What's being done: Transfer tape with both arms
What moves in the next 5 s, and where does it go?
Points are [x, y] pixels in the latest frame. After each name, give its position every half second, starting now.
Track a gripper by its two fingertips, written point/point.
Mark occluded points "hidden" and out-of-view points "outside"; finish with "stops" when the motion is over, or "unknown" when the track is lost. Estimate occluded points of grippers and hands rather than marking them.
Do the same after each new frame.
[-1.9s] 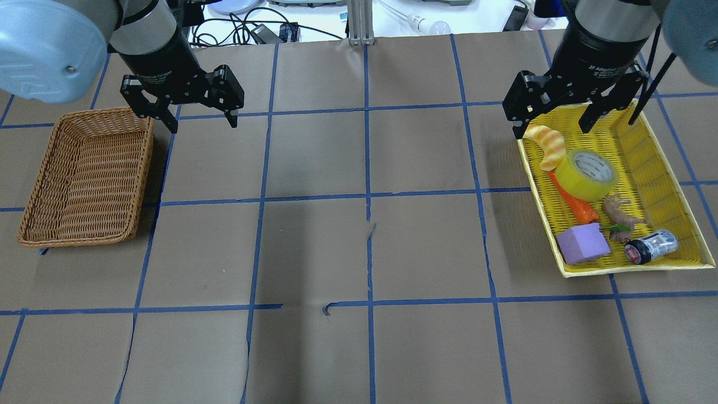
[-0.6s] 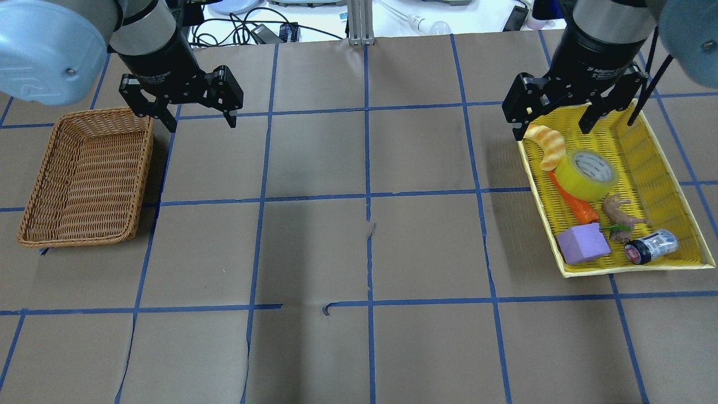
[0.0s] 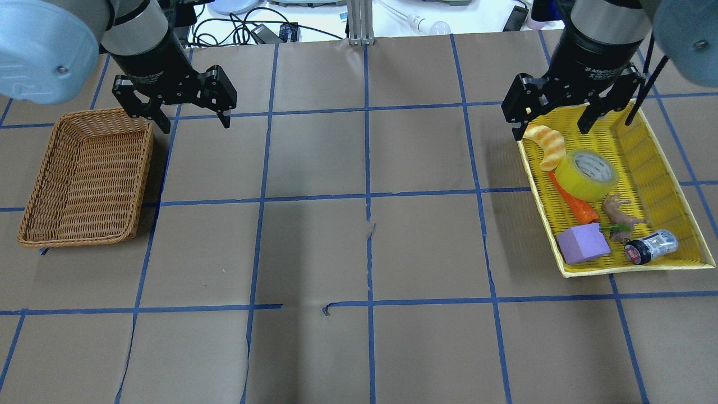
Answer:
yellow tape roll: [586, 174] [586, 174] [586, 174] [586, 174] [588, 175] [598, 176] [599, 146] [530, 146] [417, 180] [342, 223] [333, 231]
robot's right gripper: [518, 135]/[579, 129] [524, 126]/[585, 121] [558, 121]/[615, 120] [565, 135]/[612, 134] [558, 169]/[598, 169] [568, 173]/[581, 174] [573, 139]/[583, 140] [465, 144]/[476, 145] [348, 187]/[358, 190] [316, 217]/[325, 219] [299, 206]/[333, 212]

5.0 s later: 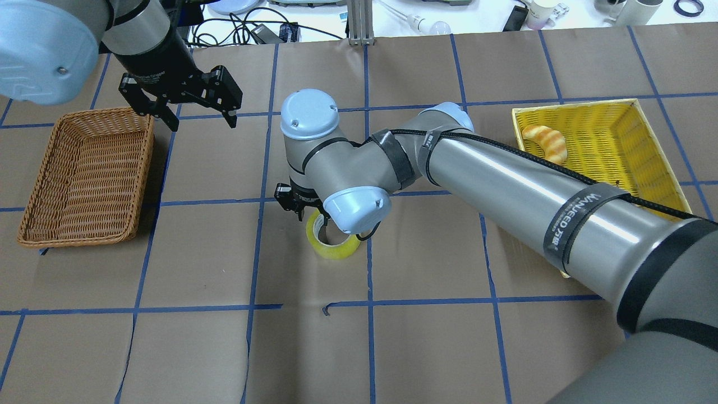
yellow tape roll: [333, 231] [333, 231] [333, 231] [333, 231] [333, 231] [333, 231] [329, 222] [302, 202] [222, 180] [142, 183] [71, 187]
robot's left gripper: [178, 127]/[232, 123] [192, 146]/[243, 142] [248, 172]/[295, 167] [282, 210]/[324, 205] [291, 232]/[331, 227] [297, 231]/[331, 227] [309, 227]/[319, 226] [285, 206]/[294, 205] [180, 173]/[190, 173] [66, 182]/[75, 184] [51, 185]/[60, 187]
robot's right gripper: [299, 209]/[331, 215] [352, 162]/[398, 167] [454, 139]/[505, 139] [478, 140]/[532, 140] [503, 143]/[559, 139] [502, 141]/[560, 137] [497, 138]/[554, 135] [496, 139]/[553, 136] [497, 139]/[554, 136] [494, 141]/[550, 139] [492, 141]/[547, 138]

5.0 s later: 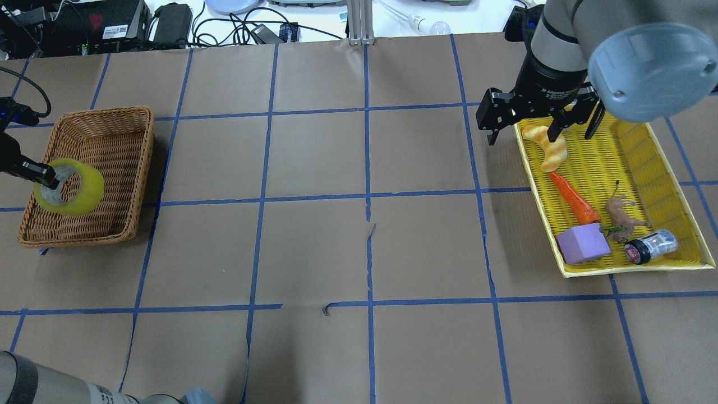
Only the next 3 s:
yellow tape roll: [68, 186] [93, 196] stops
robot's left gripper: [49, 184]/[58, 186] [69, 190]/[83, 192] [35, 140]/[76, 145] [88, 107]/[134, 105] [162, 116]/[214, 108] [184, 135]/[238, 127] [188, 145]/[243, 139]

